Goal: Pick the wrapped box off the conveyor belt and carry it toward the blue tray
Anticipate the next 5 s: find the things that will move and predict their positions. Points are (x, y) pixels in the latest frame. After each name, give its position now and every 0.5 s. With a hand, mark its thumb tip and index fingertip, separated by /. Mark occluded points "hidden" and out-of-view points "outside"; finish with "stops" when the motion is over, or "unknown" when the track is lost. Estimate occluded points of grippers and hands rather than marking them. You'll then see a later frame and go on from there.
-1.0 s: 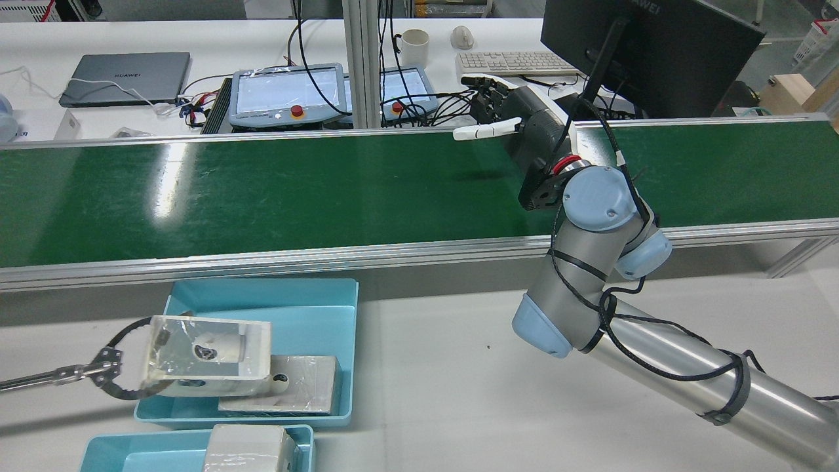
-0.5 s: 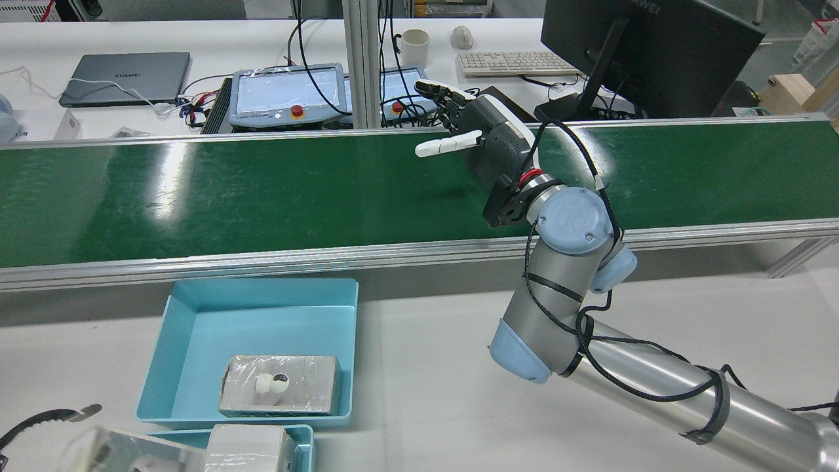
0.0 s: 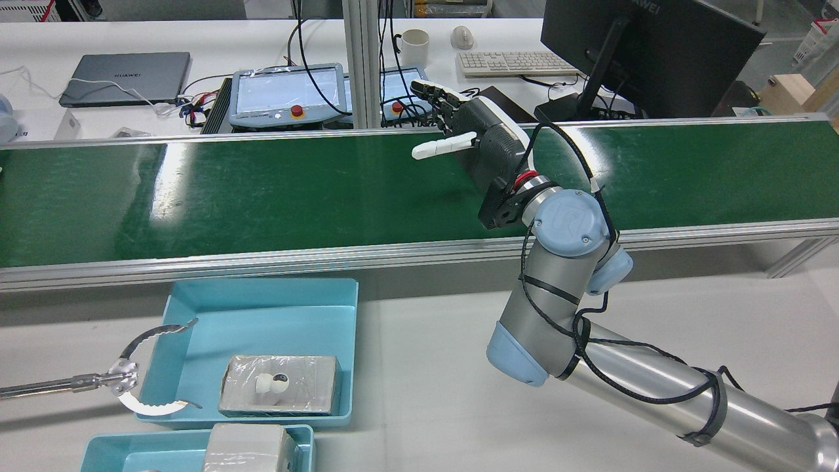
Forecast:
white plastic-wrapped box: hidden (3, 165) (14, 156) (33, 150) (61, 148) (97, 146) (135, 145) (172, 144) (208, 142) (242, 141) (276, 140)
white plastic-wrapped box: (278, 385) (282, 382) (308, 357) (323, 344) (325, 345) (295, 365) (277, 372) (219, 370) (94, 379) hidden hidden
blue plastic tray: (253, 353) (255, 353) (267, 353) (274, 353) stops
black and white robot hand: (413, 153)/(413, 85) (419, 143)/(417, 77) (406, 146)/(405, 85) (400, 148)/(397, 88) (403, 147)/(394, 84) (405, 149)/(397, 86) (406, 150)/(399, 87) (407, 150)/(401, 87) stops

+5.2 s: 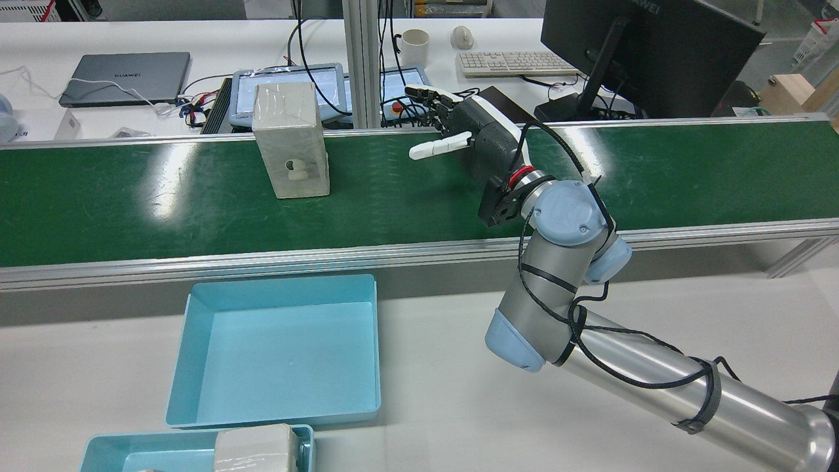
white plastic-wrapped box: (291, 139) (327, 137) (358, 136) (381, 135) (404, 134) (394, 117) (321, 102) (253, 148) (198, 217) (143, 286) (144, 318)
black and white robot hand: (410, 153)/(406, 89) (402, 155)/(398, 91) (396, 156)/(395, 94) (395, 154)/(400, 100) (394, 153)/(404, 105) (386, 115)/(395, 81) (313, 85)/(324, 66) (243, 129)/(257, 110) (185, 199)/(200, 176) (127, 269)/(144, 241) (102, 299)/(108, 238)

